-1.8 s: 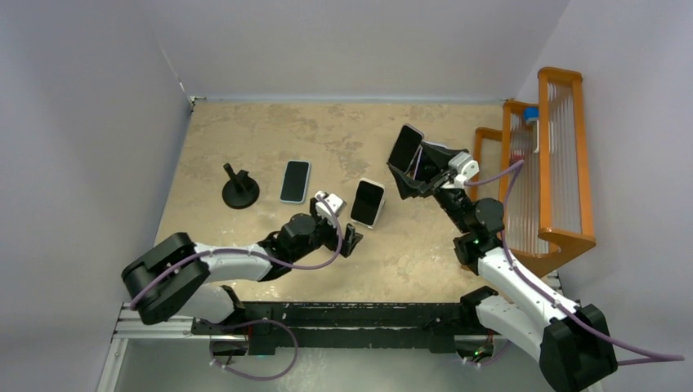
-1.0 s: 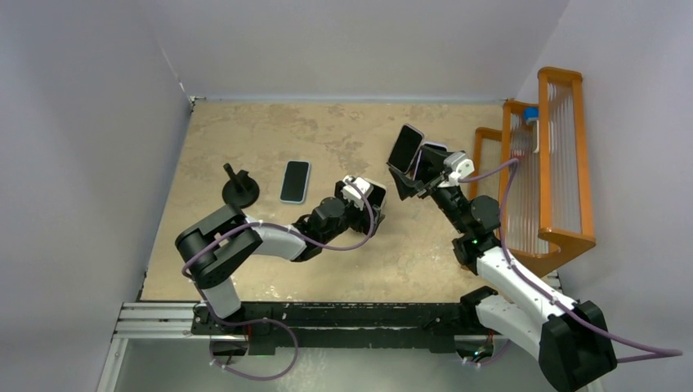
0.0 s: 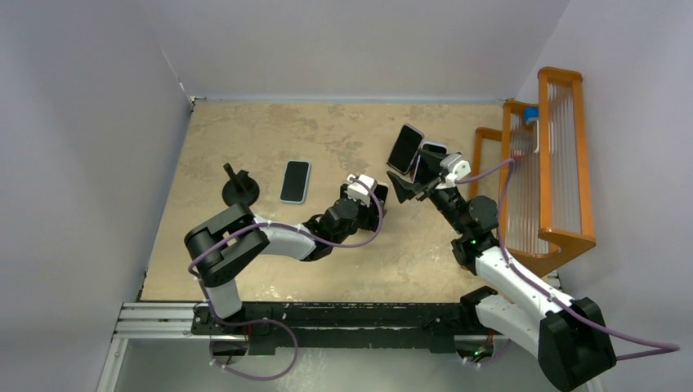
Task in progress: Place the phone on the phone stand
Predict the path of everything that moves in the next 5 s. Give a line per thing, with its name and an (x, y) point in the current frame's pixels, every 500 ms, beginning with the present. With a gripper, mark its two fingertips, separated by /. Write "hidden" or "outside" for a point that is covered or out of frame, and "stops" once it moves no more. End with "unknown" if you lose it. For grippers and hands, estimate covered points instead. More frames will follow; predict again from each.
robot's left gripper: (362, 198)/(383, 208) (360, 198)/(382, 207) (362, 197)/(383, 205) (367, 196)/(383, 201) (347, 201)/(376, 210) (365, 202)/(396, 210) (364, 208)/(395, 215) (362, 209)/(387, 216) (361, 202)/(392, 213) stops

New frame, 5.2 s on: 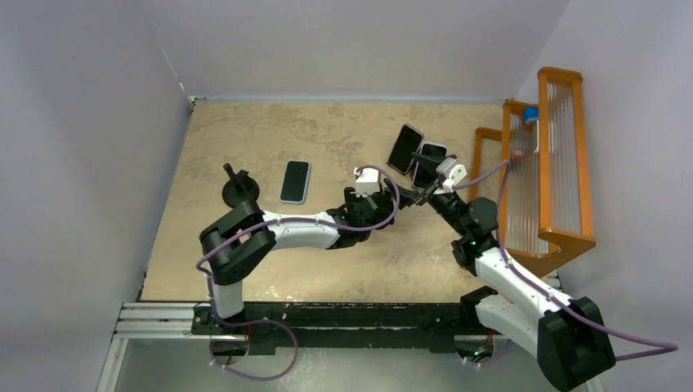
white-edged phone on white stand: (372, 201) (372, 201) (372, 201) (372, 201) (372, 202) (372, 202) (369, 200) (367, 181) (366, 159) (365, 139) (374, 134)
robot's left gripper: (361, 203)/(386, 205) (361, 200)/(387, 205) (365, 191)/(390, 199) (361, 196)/(384, 207) (362, 197)/(385, 206) (359, 202)/(386, 211) (361, 199)/(384, 209) (355, 182)/(375, 193) (344, 154)/(363, 165) (356, 140)/(372, 154) (365, 138)/(382, 151)
robot's right gripper: (385, 178)/(410, 153) (384, 178)/(410, 154) (384, 179)/(409, 154) (384, 179)/(409, 154) (383, 180)/(408, 155) (382, 181)/(407, 156) (381, 182)/(406, 156) (381, 182)/(405, 157) (380, 183)/(403, 157) (377, 186)/(400, 160) (376, 186)/(398, 161)

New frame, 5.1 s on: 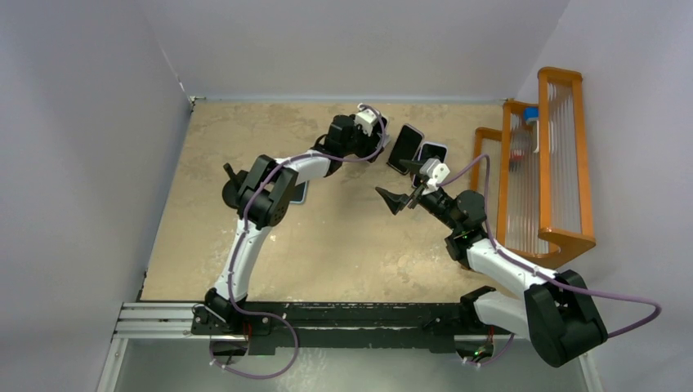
phone in light blue case: (295, 182) (295, 182) (295, 182) (295, 182) (295, 182) (295, 182) (295, 182) (295, 183) (315, 192) (352, 208) (363, 218)
black round-base phone stand: (239, 188) (239, 188) (239, 188) (239, 188) (241, 189) (239, 191) (243, 193) (247, 189) (259, 185) (281, 183) (308, 178)
robot's left gripper: (366, 138)/(382, 150) (364, 141)/(386, 155) (338, 157)/(362, 173) (236, 122)/(273, 123) (210, 199)/(238, 182) (219, 197)/(242, 179) (223, 183)/(246, 167) (234, 185)/(255, 170) (245, 177)/(262, 163) (280, 173)/(295, 161) (310, 165)/(327, 156)
robot's right gripper: (376, 186)/(398, 161) (376, 186)/(398, 160) (375, 185)/(397, 160) (327, 149)/(353, 139) (292, 145)/(320, 143) (291, 168)/(318, 164) (280, 174)/(308, 171) (278, 180)/(304, 173) (294, 186)/(315, 180) (341, 200)/(363, 195) (353, 208)/(376, 207)

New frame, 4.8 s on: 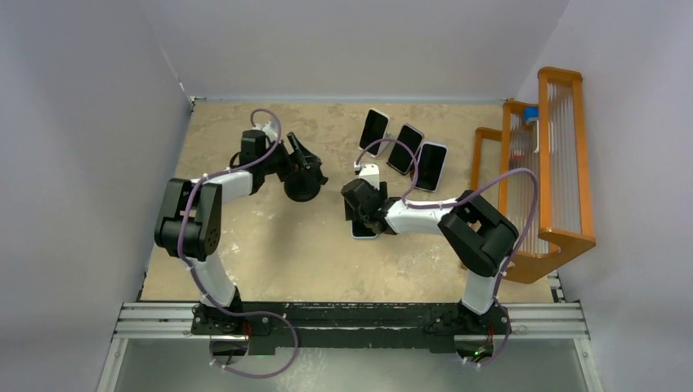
phone in light blue case: (365, 218) (361, 218) (359, 218) (358, 218) (358, 219) (358, 219) (358, 219) (361, 221) (370, 230) stops
black round-base phone stand: (303, 180) (313, 177) (313, 177) (313, 177) (313, 177) (313, 177) (320, 179) (326, 182) stops
robot's left gripper: (302, 170)/(318, 160) (313, 142)/(330, 138) (299, 148)/(319, 146) (261, 163)/(285, 162) (280, 183)/(302, 190) (299, 162)/(316, 172) (318, 158)/(323, 163) (327, 168)/(329, 174) (323, 163)/(326, 188) (316, 165)/(335, 181) (326, 166)/(334, 171)
robot's right gripper: (353, 208)/(375, 205) (350, 206)/(373, 208) (348, 205)/(371, 207) (348, 206)/(370, 207) (346, 207)/(369, 208) (346, 208)/(369, 208) (347, 207)/(369, 207) (347, 207)/(370, 207) (361, 216)/(384, 220) stops

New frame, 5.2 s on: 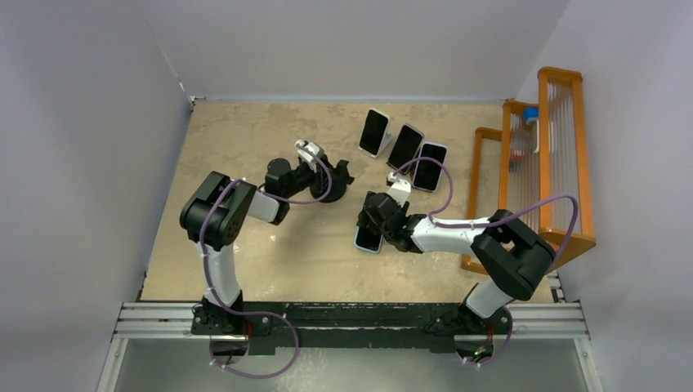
phone in light blue case: (371, 231) (371, 231) (370, 230) (364, 230) (352, 234) (349, 234) (348, 235) (348, 227) (347, 206) (345, 181) (336, 187)
black round-base phone stand: (329, 181) (326, 195) stops
robot's left gripper: (334, 167)/(337, 170) (333, 187)/(333, 191) (326, 173)/(329, 196) (282, 180)/(302, 195) (314, 241)/(334, 247) (322, 247)/(343, 251) (332, 244)/(345, 246) (343, 244)/(345, 245) (329, 213)/(331, 216) (320, 198)/(322, 201) (313, 189)/(314, 193)
robot's right gripper: (362, 215)/(384, 220) (363, 214)/(384, 220) (362, 214)/(384, 219) (355, 215)/(374, 225) (344, 221)/(361, 233) (344, 219)/(361, 231) (343, 221)/(360, 233) (345, 219)/(361, 231) (357, 205)/(382, 195) (357, 195)/(372, 164) (356, 199)/(359, 165)

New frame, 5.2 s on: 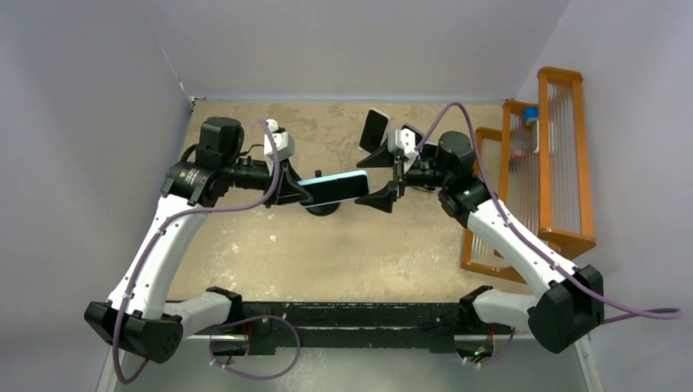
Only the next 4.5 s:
phone in light blue case: (332, 188) (330, 182) (330, 181) (330, 180) (329, 180) (374, 158) (375, 159) (373, 161) (369, 162) (354, 171)
black round-base phone stand: (321, 195) (321, 195) (321, 195) (321, 195) (321, 195) (321, 195) (321, 195) (321, 195) (322, 190) (328, 178)
robot's left gripper: (313, 192)/(313, 196) (311, 186)/(312, 190) (311, 183)/(311, 186) (311, 184)/(311, 187) (311, 184)/(311, 187) (305, 187)/(314, 207) (297, 170)/(306, 192) (314, 168)/(320, 187) (326, 170)/(327, 182) (335, 163)/(335, 166)
robot's right gripper: (355, 199)/(356, 166) (350, 186)/(349, 165) (347, 182)/(347, 173) (339, 188)/(337, 177) (337, 185)/(337, 182) (375, 169)/(376, 167) (376, 169)/(377, 166) (374, 171)/(375, 169) (370, 173)/(371, 171) (356, 179)/(357, 177)

